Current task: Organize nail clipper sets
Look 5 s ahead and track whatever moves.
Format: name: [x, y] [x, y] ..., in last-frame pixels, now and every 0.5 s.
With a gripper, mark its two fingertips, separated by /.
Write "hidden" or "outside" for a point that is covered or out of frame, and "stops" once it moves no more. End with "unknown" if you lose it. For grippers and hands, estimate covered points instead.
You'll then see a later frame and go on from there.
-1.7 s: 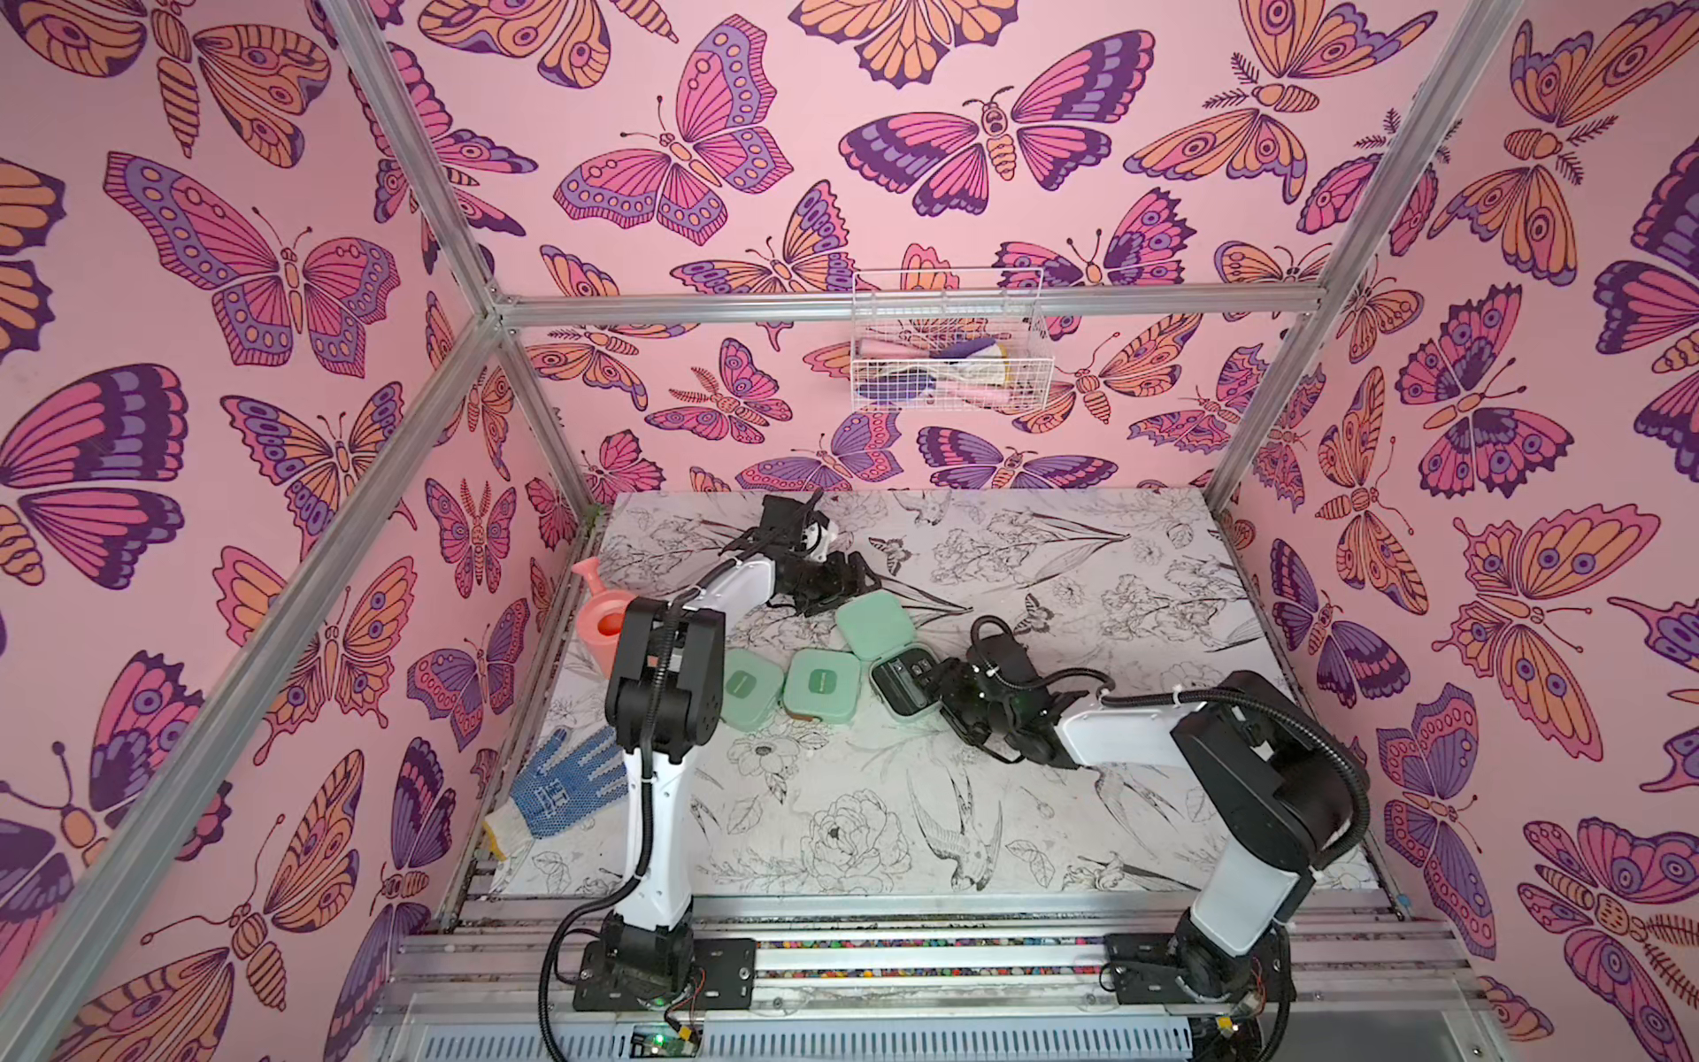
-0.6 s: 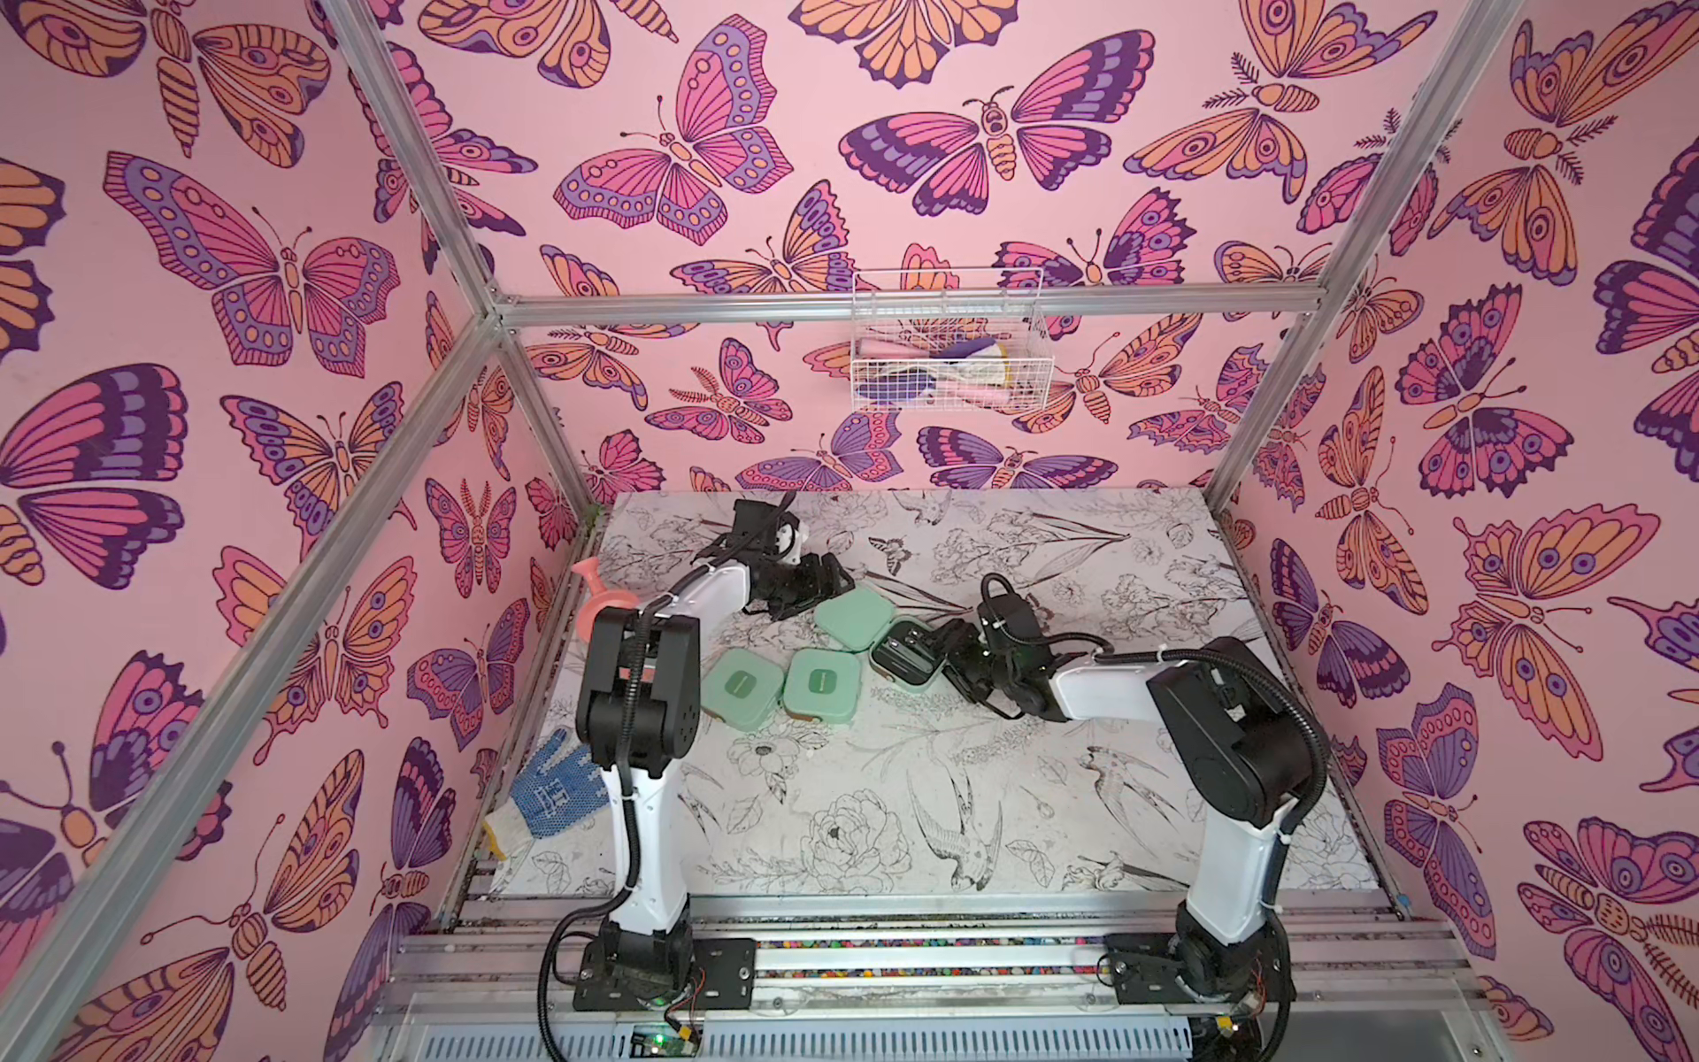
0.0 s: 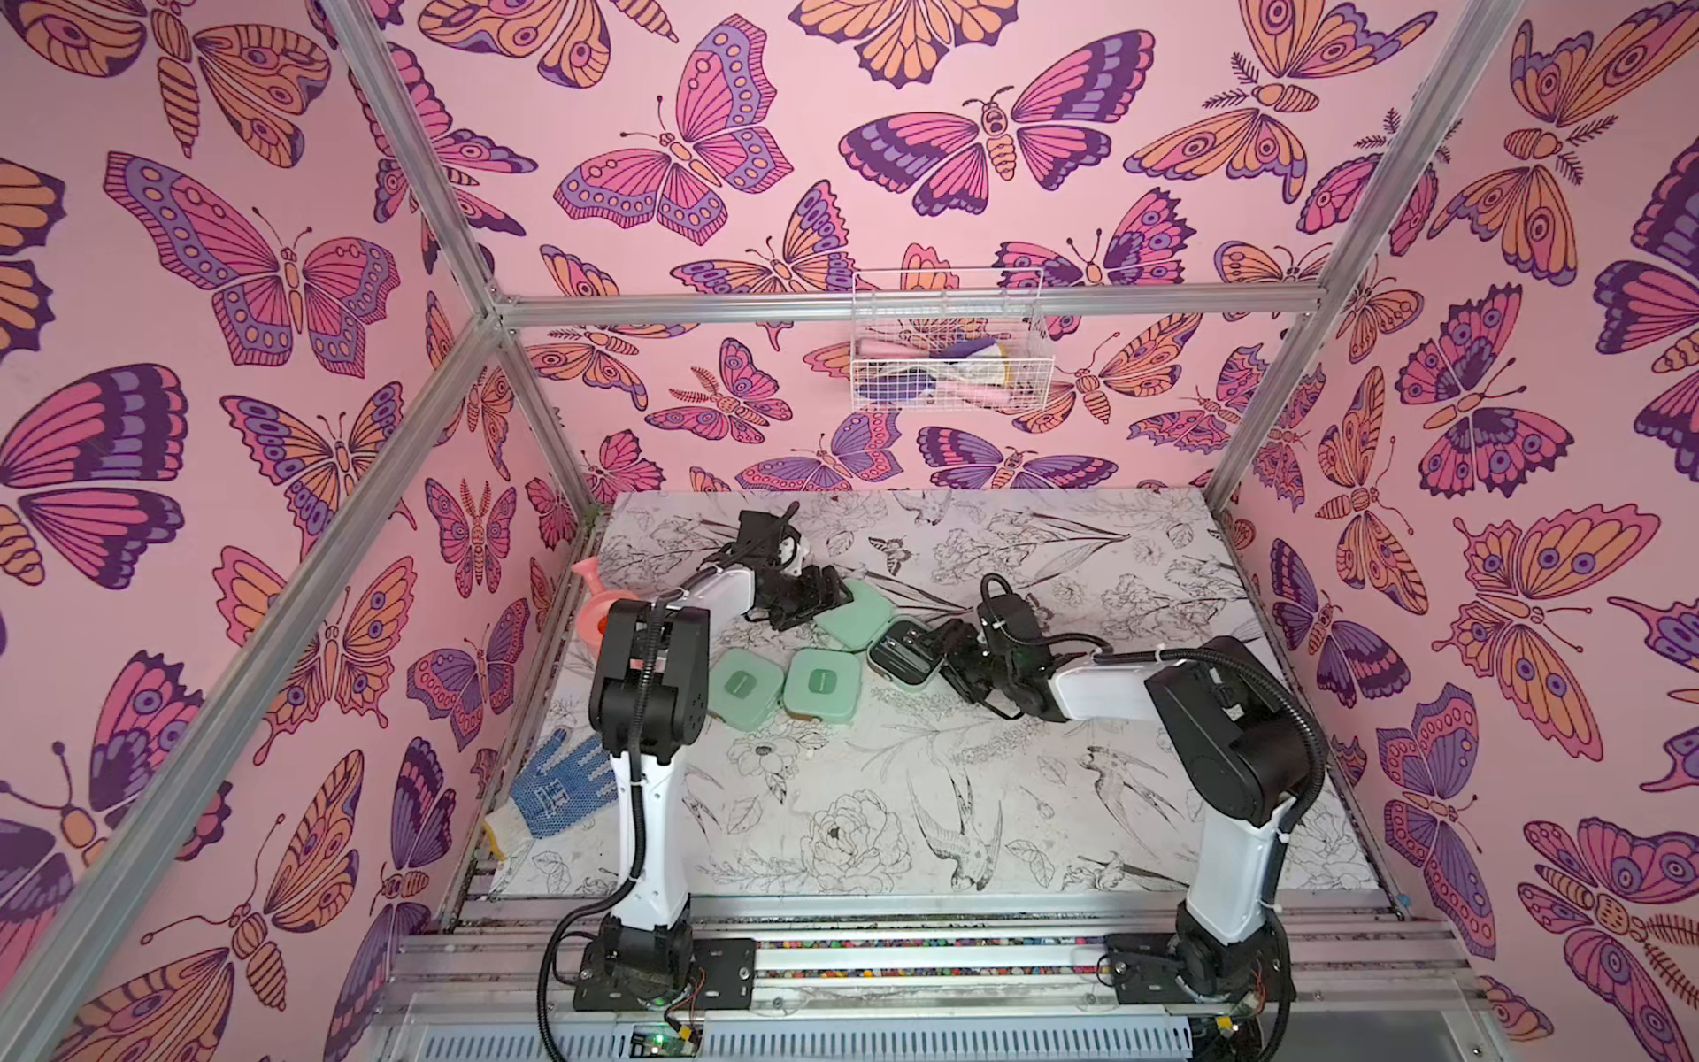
robot's left gripper: [820, 614]/[855, 598] [836, 617]/[870, 603] [849, 610]/[886, 599] [866, 620]/[911, 610] [887, 626]/[933, 620] [900, 638]/[945, 631] [903, 655]/[948, 647] stops
robot's right gripper: [917, 642]/[940, 670] [914, 640]/[936, 669] [914, 639]/[935, 668] [914, 637]/[934, 666] [928, 641]/[947, 672] [946, 661]/[971, 691] [944, 666]/[961, 684] [932, 662]/[941, 674] stops

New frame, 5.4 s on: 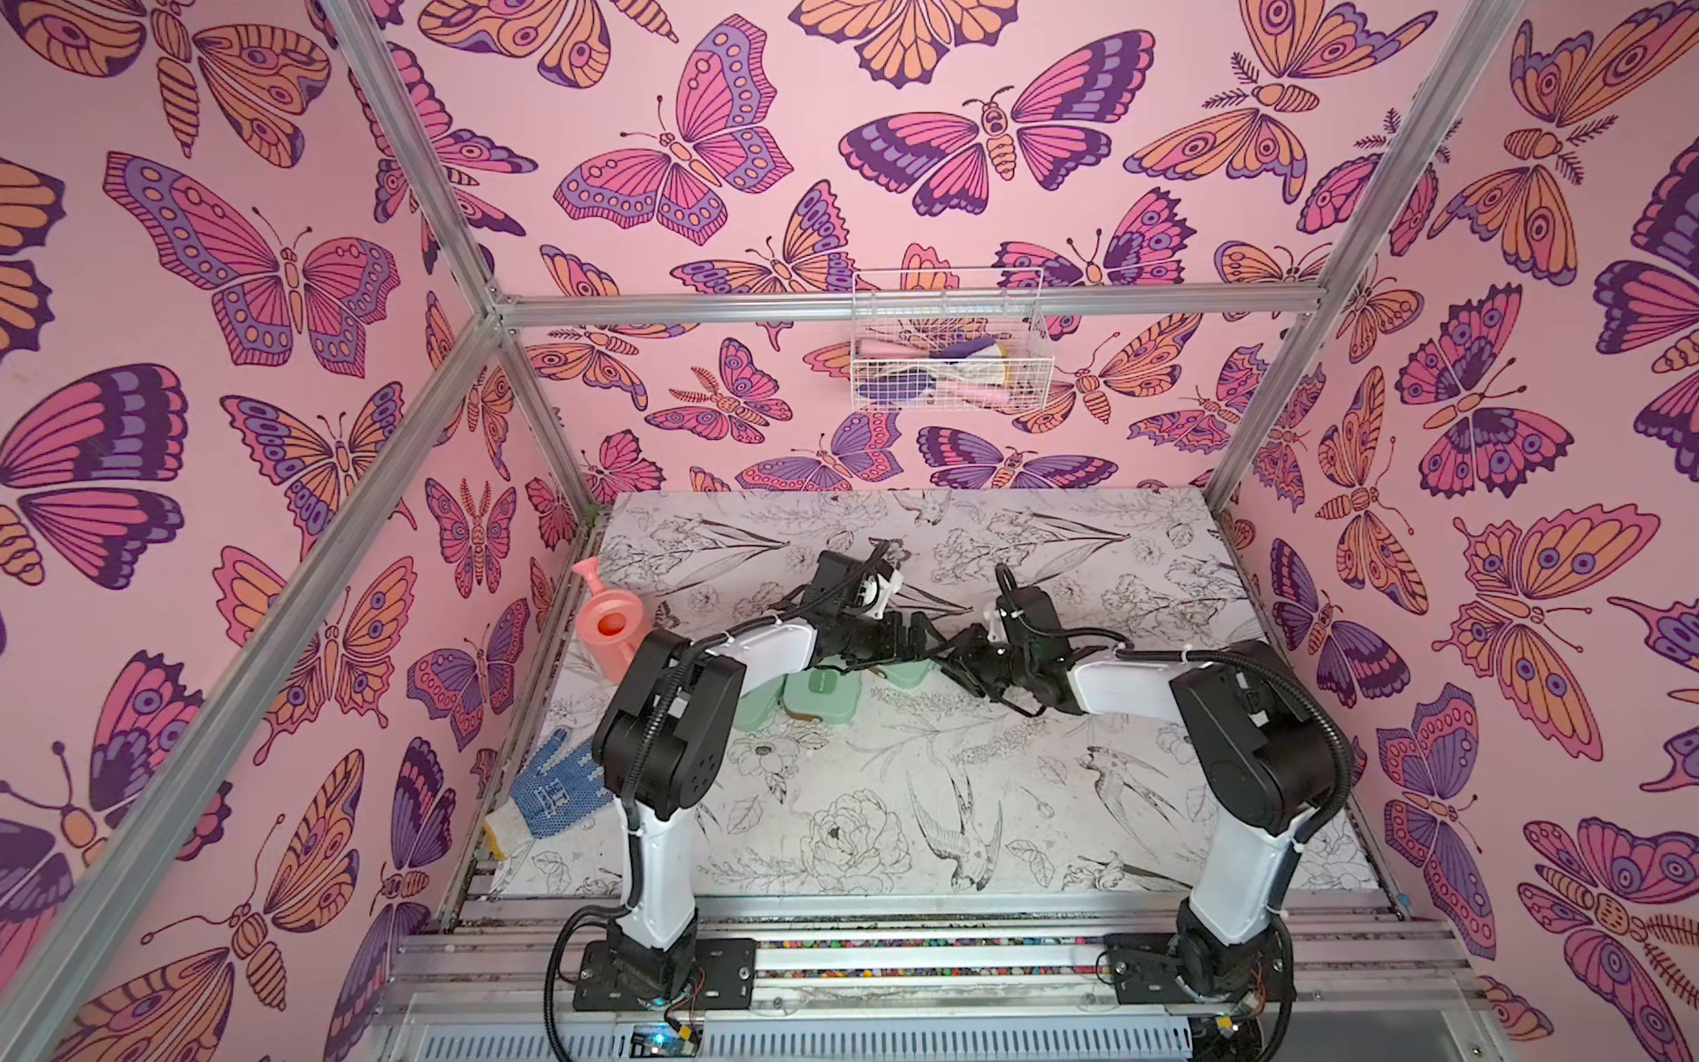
robot's left gripper: [902, 655]/[946, 647] [897, 652]/[941, 644] [874, 644]/[925, 635] [820, 639]/[868, 632] [846, 647]/[870, 644] stops

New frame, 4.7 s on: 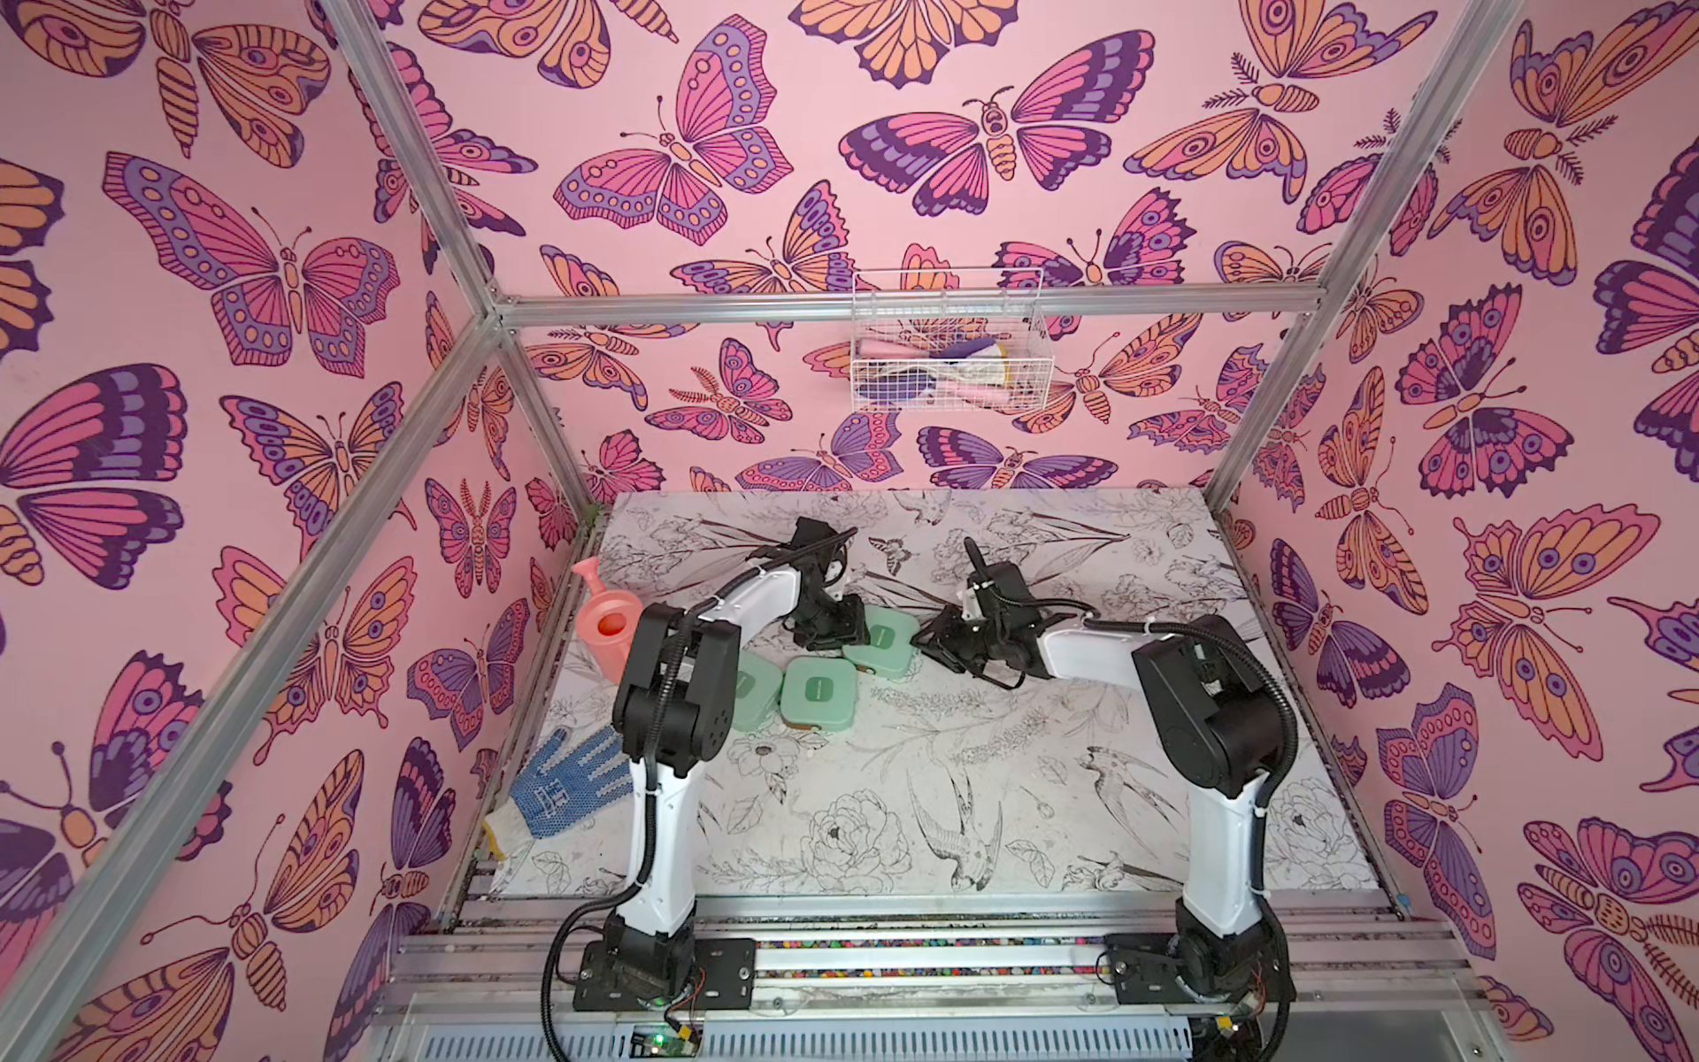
robot's left gripper: [847, 645]/[872, 642] [847, 645]/[872, 642] [847, 645]/[872, 642] [847, 645]/[872, 641] [848, 645]/[872, 642] [848, 645]/[873, 642] [848, 645]/[872, 641] [844, 642]/[868, 638] [845, 638]/[870, 634] [795, 490]/[861, 488] [701, 658]/[767, 654]
robot's right gripper: [911, 640]/[921, 649] [907, 641]/[917, 650] [905, 645]/[917, 654] [904, 645]/[917, 655] [905, 649]/[920, 658] [903, 649]/[916, 657] [901, 648]/[911, 654] [897, 642]/[905, 649] [896, 640]/[909, 648] [1040, 562]/[1082, 571] [1143, 680]/[1185, 691]

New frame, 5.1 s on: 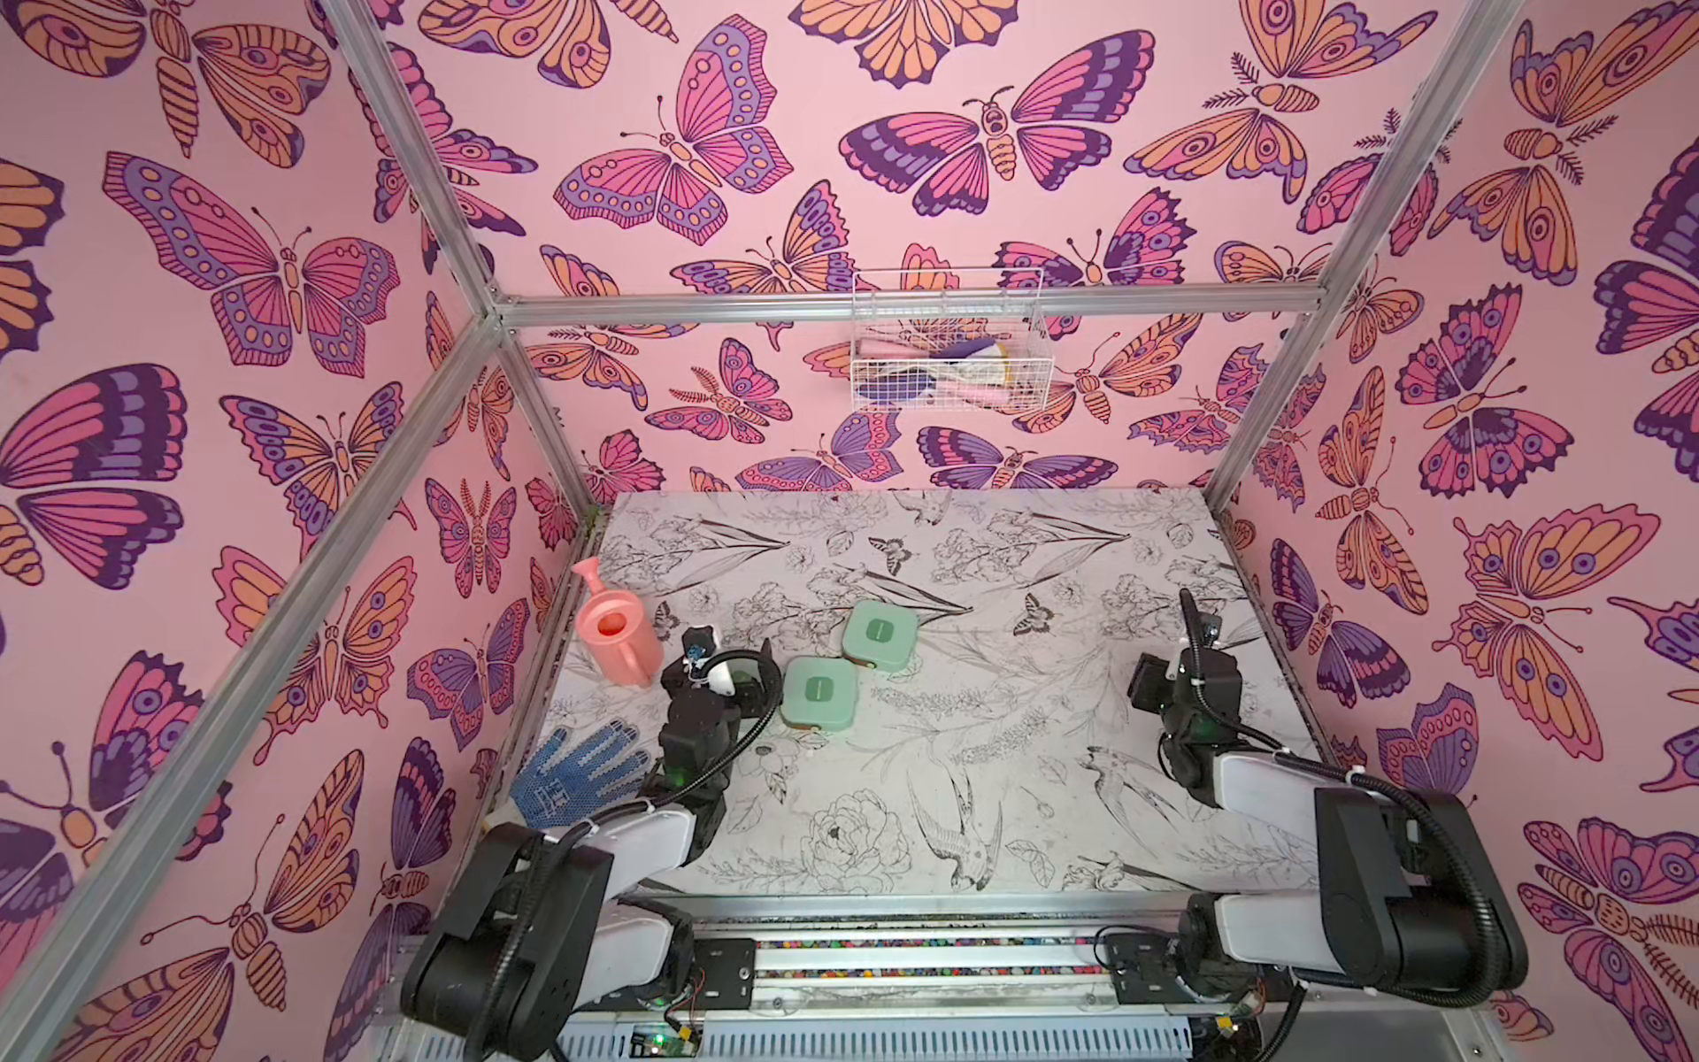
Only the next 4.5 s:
robot's left gripper: [699, 647]/[766, 642] [657, 650]/[726, 638] [628, 653]/[691, 633] [673, 649]/[734, 649] stops
robot's right gripper: [1143, 658]/[1184, 668] [1123, 638]/[1167, 643] [1111, 644]/[1170, 651] [1109, 644]/[1171, 651] [1109, 644]/[1171, 651] [1108, 622]/[1176, 624] [1112, 642]/[1178, 650] [1112, 641]/[1177, 648] [1108, 635]/[1178, 635] [1115, 645]/[1181, 653]

